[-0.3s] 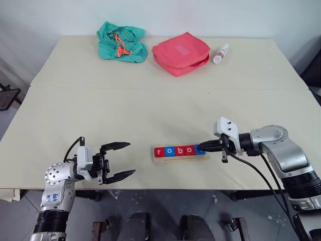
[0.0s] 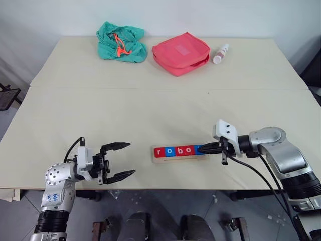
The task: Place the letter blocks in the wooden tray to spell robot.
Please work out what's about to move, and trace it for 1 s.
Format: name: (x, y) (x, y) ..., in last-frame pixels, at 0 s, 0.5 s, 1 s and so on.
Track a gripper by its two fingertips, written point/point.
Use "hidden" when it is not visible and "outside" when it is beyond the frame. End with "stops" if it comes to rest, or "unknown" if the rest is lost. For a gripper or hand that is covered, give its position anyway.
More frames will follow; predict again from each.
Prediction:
left gripper: (130, 144)/(135, 170) (131, 143)/(136, 169) (117, 126)/(127, 147)
right gripper: (198, 148)/(198, 150) (207, 141)/(207, 142) (235, 129)/(232, 150)

